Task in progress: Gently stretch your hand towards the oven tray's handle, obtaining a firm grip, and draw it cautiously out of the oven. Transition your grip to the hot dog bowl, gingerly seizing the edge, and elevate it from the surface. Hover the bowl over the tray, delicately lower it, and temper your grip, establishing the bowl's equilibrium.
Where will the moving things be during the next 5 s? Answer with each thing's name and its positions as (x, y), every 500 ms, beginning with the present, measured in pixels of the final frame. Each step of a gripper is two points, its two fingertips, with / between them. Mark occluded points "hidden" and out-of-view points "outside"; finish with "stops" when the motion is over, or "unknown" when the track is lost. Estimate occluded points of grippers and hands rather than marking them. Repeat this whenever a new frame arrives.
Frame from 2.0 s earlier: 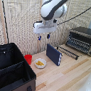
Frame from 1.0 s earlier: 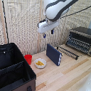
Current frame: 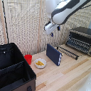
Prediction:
gripper: (58, 30)/(52, 35) (62, 29)/(56, 35) (67, 28)/(61, 34) (72, 29)/(67, 36) (75, 31)/(70, 38) (76, 33)/(72, 40) (75, 36)/(72, 42) (76, 38)/(73, 44) (80, 40)/(77, 46) (82, 41)/(78, 46) (81, 42)/(79, 45)

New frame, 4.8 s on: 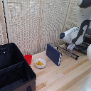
metal oven tray with wire rack: (82, 41) (82, 41) (82, 41) (79, 41) (77, 42) (76, 43) stops
gripper: (81, 42)/(79, 45) (81, 42)/(81, 43) (79, 43)/(79, 43) (75, 44)/(75, 44) (71, 45)/(71, 46) (71, 40)/(69, 44) (74, 30)/(70, 37) (75, 25)/(70, 32) (73, 26)/(67, 33) (68, 29)/(62, 35) (64, 33)/(56, 37)

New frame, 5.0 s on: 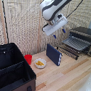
white bowl with hot dogs: (40, 63) (40, 63) (40, 63) (40, 63) (40, 63) (41, 63) (41, 63) (41, 63) (41, 63) (42, 62) (41, 61)
dark blue notebook: (54, 55) (54, 55) (54, 55) (54, 55) (54, 55) (54, 55) (54, 55) (55, 55) (60, 57) (61, 58) (61, 58)
gripper: (64, 33)/(56, 37) (57, 37)/(49, 41) (50, 43)/(42, 47) (47, 48)/(39, 51) (47, 49)/(39, 52) (49, 53)/(41, 55) (51, 56)/(43, 58) (52, 58)/(44, 60) (52, 60)/(44, 61) (50, 61)/(45, 62) (48, 60)/(47, 61)

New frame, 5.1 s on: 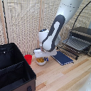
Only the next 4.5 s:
white bowl with hot dogs: (41, 61) (43, 54) (43, 45) (43, 39) (46, 32) (54, 28) (63, 29) (70, 33) (73, 37) (75, 41)
gripper: (48, 60)/(47, 60) (49, 52)/(48, 52) (49, 43)/(49, 43) (48, 38)/(48, 38) (52, 32)/(51, 32) (59, 28)/(58, 28) (69, 29)/(68, 29) (77, 33)/(76, 33) (80, 38)/(80, 38) (82, 41)/(81, 41)

